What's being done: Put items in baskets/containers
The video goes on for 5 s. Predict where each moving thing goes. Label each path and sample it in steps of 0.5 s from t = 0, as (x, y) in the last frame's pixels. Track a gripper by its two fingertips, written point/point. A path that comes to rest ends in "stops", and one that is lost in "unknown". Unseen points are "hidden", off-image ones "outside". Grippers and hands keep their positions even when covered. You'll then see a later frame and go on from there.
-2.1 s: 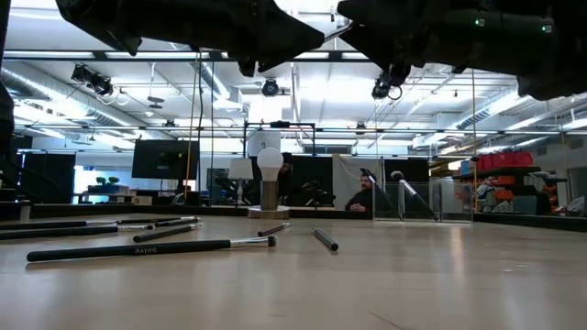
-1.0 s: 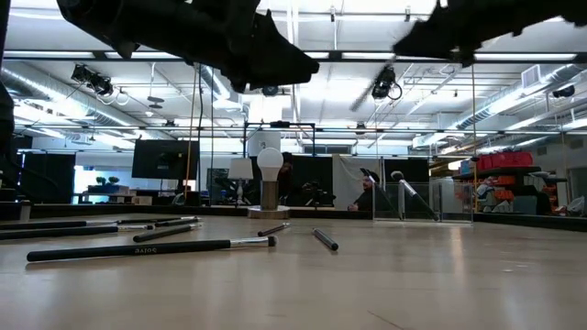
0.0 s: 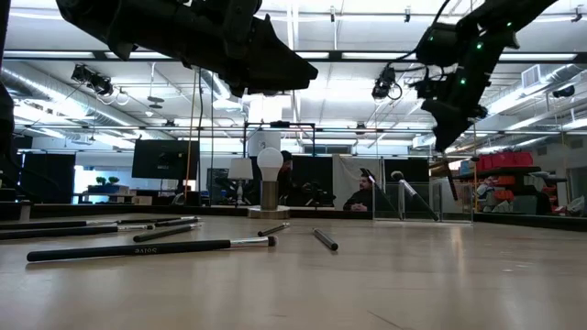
fluffy brown-bristled makeup brush: (446, 167) (454, 189) stops
thin black makeup brush: (156, 220) (156, 220) (156, 220) (156, 220) (156, 220) (156, 220) (153, 219) (151, 219) (194, 184) (269, 100) (295, 70)
thin black makeup brush: (165, 221) (165, 221) (165, 221) (165, 221) (165, 221) (165, 221) (165, 221) (169, 222) (185, 224) stops
thin black makeup brush: (177, 222) (177, 222) (177, 222) (177, 222) (177, 222) (177, 222) (177, 222) (216, 223) (232, 224) stops
robot's left gripper: (308, 83)/(316, 74) (308, 83)/(316, 74) (308, 86)/(316, 77) (299, 94)/(307, 87) (188, 170)/(198, 172) (159, 212)/(171, 212) (152, 219)/(155, 220) (149, 224)/(150, 224) (202, 179)/(202, 179) (272, 97)/(272, 96) (307, 61)/(307, 60)
robot's right gripper: (439, 152)/(440, 152) (442, 175)/(443, 175) (432, 172)/(438, 170) (409, 135)/(415, 135) (370, 109)/(371, 113) (379, 120)/(379, 125) (377, 117)/(377, 122) (378, 119)/(378, 124) (379, 144)/(379, 148) (343, 127)/(344, 137) (320, 65)/(320, 80)

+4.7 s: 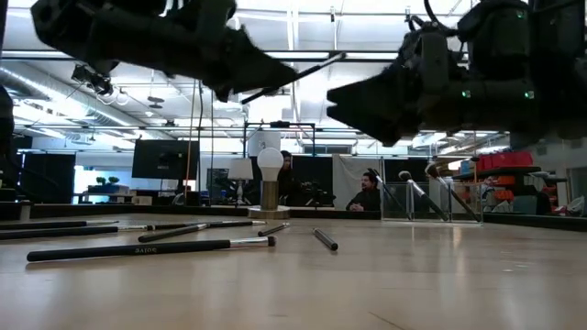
thin black makeup brush: (293, 78) (296, 64) (294, 62) (359, 96) (424, 130) (452, 164) (457, 185) (456, 193) stops
robot's left gripper: (295, 77)/(295, 76) (308, 57)/(308, 56) (308, 56)/(308, 55) (300, 92)/(305, 85) (299, 100)/(305, 93) (299, 101)/(305, 93) (299, 101)/(305, 94) (299, 101)/(305, 94) (271, 112)/(277, 109) (212, 183)/(219, 183) (205, 213)/(212, 215)
robot's right gripper: (326, 92)/(325, 108) (320, 48)/(320, 63) (321, 37)/(321, 42) (361, 65)/(361, 66) (424, 105)/(424, 106) (442, 151)/(443, 151) (446, 175)/(447, 174) (442, 168)/(448, 166) (392, 121)/(396, 123) (383, 130)/(382, 136) (374, 136)/(374, 141)

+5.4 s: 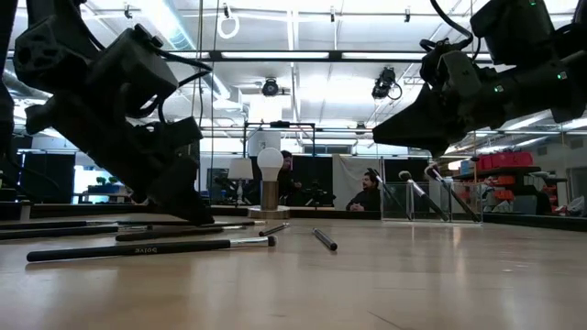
thin black makeup brush: (169, 223) (167, 223) (160, 222) (171, 195) (212, 143) (248, 110) (270, 90) (276, 87) (320, 88) (392, 107) (397, 154)
black makeup brush with silver ferrule: (181, 233) (198, 236) stops
robot's left gripper: (199, 224)/(207, 227) (184, 235)/(188, 238) (183, 238)/(183, 238) (204, 199)/(204, 199) (260, 113)/(260, 112) (300, 81)/(300, 80) (302, 75)/(303, 74) (302, 75)/(302, 74) (295, 107)/(299, 96) (293, 110)/(298, 98) (293, 111)/(298, 99)
robot's right gripper: (373, 134)/(374, 139) (373, 133)/(374, 139) (373, 132)/(374, 137) (375, 133)/(375, 138) (359, 142)/(357, 151) (317, 82)/(317, 98) (309, 66)/(310, 79) (310, 69)/(310, 71) (337, 71)/(337, 71) (406, 89)/(406, 89) (395, 134)/(395, 134)

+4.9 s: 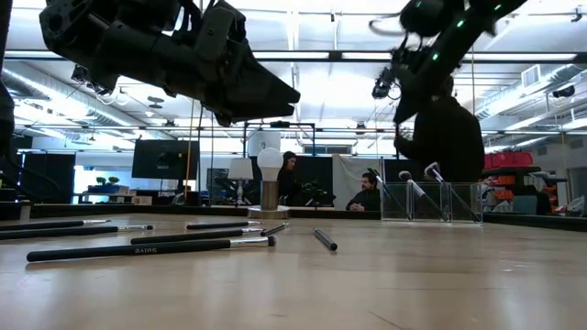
thin black makeup brush: (397, 147) (398, 171) (398, 184) (396, 194) stops
thin black makeup brush: (224, 225) (224, 225) (224, 225) (224, 225) (224, 225) (224, 225) (225, 224) (233, 206) (250, 161) (267, 116) (278, 108)
robot's left gripper: (293, 111)/(298, 99) (293, 112)/(298, 100) (293, 112)/(298, 100) (292, 112)/(298, 101) (247, 173)/(256, 171) (224, 216)/(236, 222) (219, 241)/(225, 243) (223, 239)/(224, 240) (263, 163)/(264, 163) (291, 92)/(291, 91) (291, 89)/(292, 88)
robot's right gripper: (396, 123)/(396, 123) (396, 162)/(397, 162) (392, 169)/(394, 169) (374, 148)/(379, 148) (350, 126)/(350, 126) (381, 122)/(381, 125) (381, 120)/(380, 123) (381, 121)/(381, 124) (371, 156)/(372, 160) (311, 101)/(315, 113) (299, 70)/(301, 79)

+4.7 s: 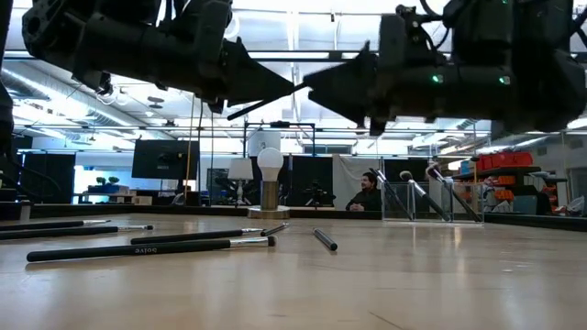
thin black makeup brush: (273, 98) (282, 115) (324, 125) (400, 92) (444, 120) (476, 146) (465, 161) (461, 174) (455, 191) stops
robot's left gripper: (291, 90)/(292, 89) (291, 90)/(292, 88) (286, 112)/(291, 106) (284, 121)/(291, 114) (283, 122)/(290, 115) (283, 122)/(290, 116) (282, 124)/(289, 118) (282, 125)/(290, 119) (282, 125)/(290, 118) (241, 108)/(245, 101) (104, 159)/(107, 156)
robot's right gripper: (304, 81)/(309, 94) (299, 75)/(300, 76) (330, 101)/(330, 102) (402, 66)/(402, 66) (446, 107)/(446, 107) (467, 131)/(468, 131) (449, 139)/(450, 139) (446, 158)/(447, 158) (436, 167)/(440, 167) (426, 123)/(433, 123) (380, 89)/(379, 95)

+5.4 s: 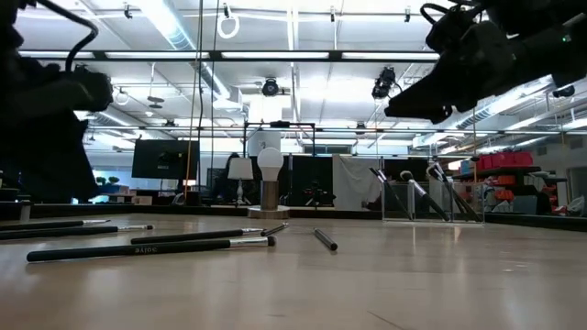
fine-tipped black makeup brush: (50, 225) (52, 224) (54, 223) (56, 223) (62, 226) (67, 228) (67, 228) (68, 228) (70, 227) (76, 227) (83, 227)
long black makeup brush: (72, 232) (72, 232) (72, 232) (72, 232) (76, 233) (79, 235) (88, 237) (97, 239) (103, 241) (106, 241) (109, 242)
robot's left gripper: (89, 195)/(96, 192) (103, 208)/(113, 206) (119, 223)/(130, 226) (119, 225)/(129, 226) (130, 219)/(135, 220) (126, 199)/(135, 196) (69, 208)/(78, 205) (75, 215)/(90, 211) (85, 228)/(101, 226) (107, 226)/(115, 225) (110, 231)/(123, 231)
robot's right gripper: (390, 106)/(386, 113) (363, 112)/(361, 121) (358, 114)/(356, 123) (358, 114)/(356, 123) (358, 114)/(356, 123) (358, 114)/(356, 123) (358, 114)/(356, 123) (358, 117)/(357, 125) stops

